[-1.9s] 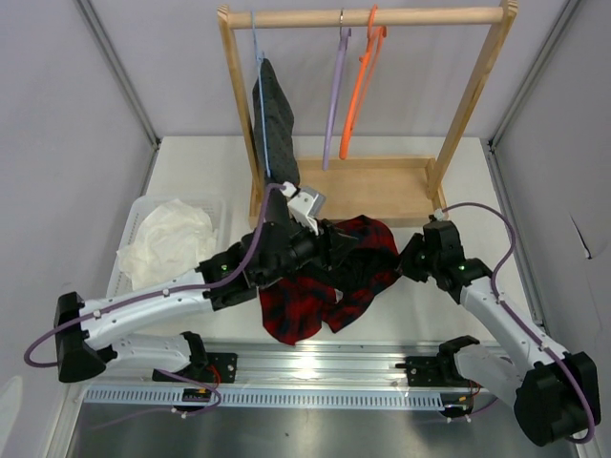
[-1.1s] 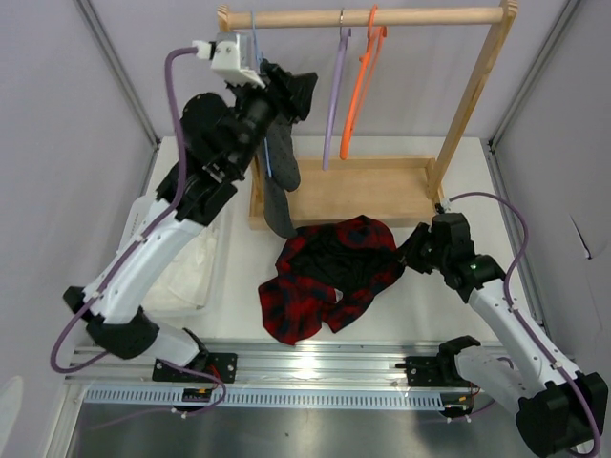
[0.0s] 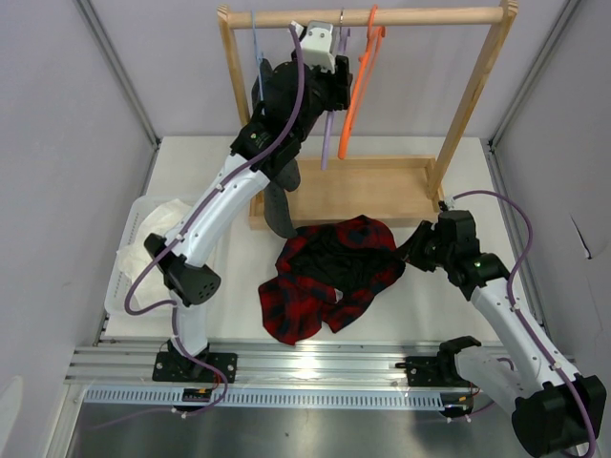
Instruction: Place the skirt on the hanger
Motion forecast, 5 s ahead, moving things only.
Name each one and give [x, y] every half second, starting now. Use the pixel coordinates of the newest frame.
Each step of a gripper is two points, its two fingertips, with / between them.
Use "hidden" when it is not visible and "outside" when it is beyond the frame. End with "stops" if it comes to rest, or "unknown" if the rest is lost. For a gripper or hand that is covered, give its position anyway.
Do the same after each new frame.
purple hanger: [334, 95] [324, 93] [320, 84] [314, 85] [308, 97] [299, 129] [297, 187] [292, 213] [311, 248] [318, 269] [317, 276]
robot's left gripper: [327, 72]/[350, 76] [331, 74]/[332, 74] [326, 65]/[329, 65] [320, 65]/[323, 66] [314, 79]/[316, 80] [303, 111]/[305, 112] [305, 171]/[307, 172] [287, 206]/[289, 207] [299, 247]/[300, 248] [302, 267]/[303, 268] [298, 276]/[298, 277]
robot's right gripper: [395, 252]/[399, 254] [395, 252]/[399, 254] [395, 252]/[399, 254] [395, 252]/[399, 254] [395, 253]/[399, 255] [395, 253]/[398, 255] [396, 253]/[399, 255] [397, 254]/[400, 256] [395, 260]/[398, 261] [394, 266]/[397, 267] [395, 267]/[399, 269]

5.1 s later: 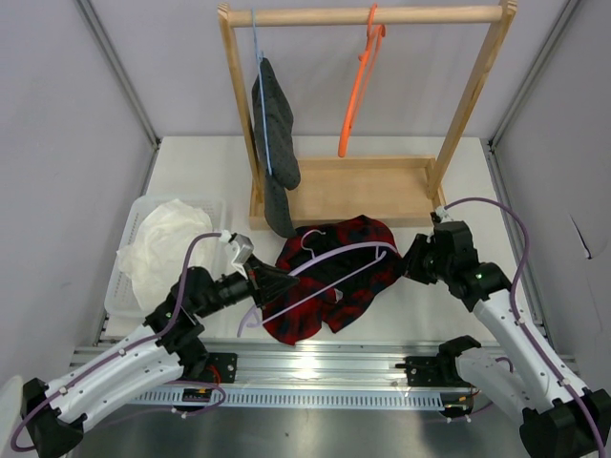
robot's left gripper: [297, 276]/[298, 277] [295, 277]/[296, 278] [298, 276]/[299, 277] [301, 273]/[302, 274] [307, 271]/[307, 271] [309, 268]/[309, 268] [309, 268]/[310, 269] [311, 274]/[312, 275] [312, 275]/[313, 276] stops
robot's right gripper: [395, 267]/[399, 269] [398, 268]/[401, 270] [398, 263]/[402, 265] [396, 250]/[400, 251] [395, 237]/[398, 239] [403, 237]/[407, 240] [407, 243]/[410, 245] [404, 259]/[407, 261] [399, 266]/[401, 267] [395, 263]/[398, 265] [395, 260]/[398, 262]

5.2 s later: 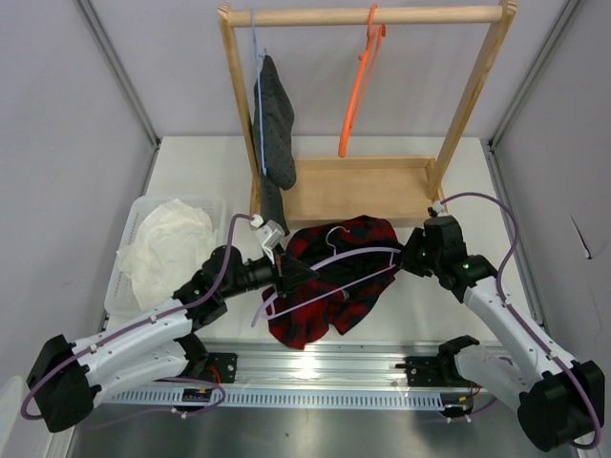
purple hanger: [329, 274] [331, 272] [333, 269] [335, 267] [337, 263] [340, 261] [344, 254] [348, 244] [347, 243] [346, 243] [346, 249]
robot's left gripper: [317, 272]/[318, 273] [319, 270]/[320, 272] [321, 269]/[322, 270] [323, 265]/[324, 266] [325, 260]/[326, 261] [328, 258]/[329, 258] [335, 254]/[336, 255] [334, 238]/[335, 239] stops
robot's right gripper: [395, 259]/[399, 261] [397, 258]/[401, 260] [398, 258]/[401, 259] [400, 257]/[403, 258] [401, 256]/[405, 257] [407, 248]/[413, 250] [389, 237]/[398, 238] [376, 229]/[386, 226] [392, 197]/[404, 191] [369, 217]/[373, 209] [357, 243]/[361, 234]

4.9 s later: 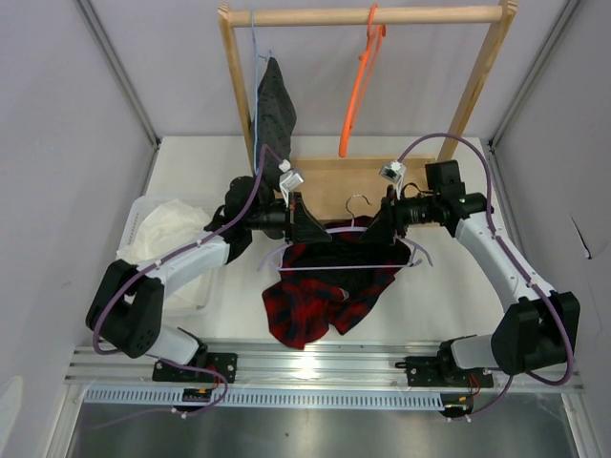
red and black plaid skirt: [335, 279] [338, 290] [340, 298] stops
purple hanger: [347, 246] [344, 254] [344, 261] [353, 266] [354, 263] [350, 264] [349, 266] [347, 267] [348, 268] [349, 261] [346, 242]
robot's left gripper: [331, 235]/[331, 236] [329, 237]/[329, 238] [318, 229]/[322, 233] [273, 202]/[284, 203] [288, 216]/[301, 223] [321, 214]/[327, 224] [326, 233]/[328, 242] [328, 242]/[328, 242] [327, 243]/[327, 243] [326, 244]/[326, 244] [317, 225]/[317, 225]
robot's right gripper: [360, 239]/[364, 230] [355, 246]/[355, 245] [350, 246]/[351, 244] [362, 253]/[364, 251] [363, 249]/[364, 248] [360, 251]/[361, 249] [359, 251]/[360, 250] [359, 255]/[360, 253] [359, 255]/[360, 253] [357, 235]/[361, 230] [365, 207]/[366, 203]

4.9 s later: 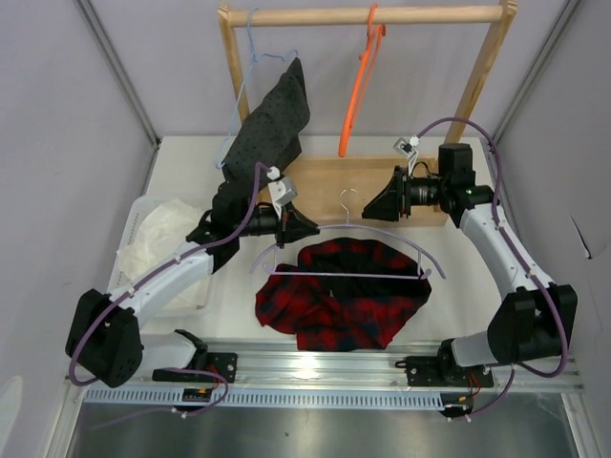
purple hanger: [347, 247] [342, 229] [341, 226] [344, 230] [345, 234] [346, 238] [346, 238] [345, 237] [346, 238] [349, 243] [352, 248]
robot's left gripper: [319, 230]/[319, 230] [312, 216]/[312, 216] [310, 214]/[310, 214] [315, 217]/[315, 217] [311, 210]/[315, 216] [317, 195]/[327, 212] [326, 221]/[331, 234] [327, 232]/[328, 233] [325, 223]/[325, 224] [326, 223]/[327, 224] [312, 207]/[326, 224]
robot's right gripper: [362, 214]/[364, 210] [356, 198]/[356, 195] [352, 217]/[352, 214] [340, 217]/[340, 215] [341, 222]/[341, 222] [340, 225]/[341, 224] [341, 223]/[341, 222] [340, 225]/[341, 223] [344, 218]/[345, 215] [346, 222]/[346, 221] [351, 228]/[352, 227]

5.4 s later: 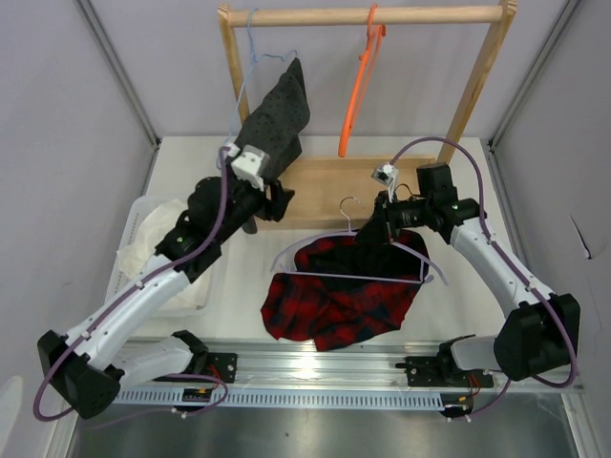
red and black plaid skirt: [345, 292] [346, 293] [349, 292] [349, 292] [349, 292] [349, 292] [349, 292] [349, 292] [348, 291] [335, 287] [327, 285]
purple hanger: [354, 252] [366, 255] [374, 252] [377, 249] [377, 248] [377, 247] [377, 247] [377, 247] [376, 245] [370, 246] [365, 247]
robot's left gripper: [272, 181]/[294, 192] [280, 215]/[297, 220] [275, 249]/[290, 248] [278, 254]/[291, 251] [298, 258]/[310, 260] [299, 264]/[312, 265] [289, 261]/[304, 261] [293, 267]/[306, 265] [306, 257]/[306, 257] [284, 242]/[284, 242] [272, 244]/[277, 242]
robot's right gripper: [355, 238]/[356, 236] [367, 242]/[368, 241] [378, 238]/[379, 237] [382, 232]/[383, 231] [382, 231]/[383, 230] [382, 229]/[384, 228] [382, 229]/[384, 228] [382, 229]/[383, 228] [382, 227]/[383, 226] [377, 229]/[378, 228] [366, 236]/[368, 234]

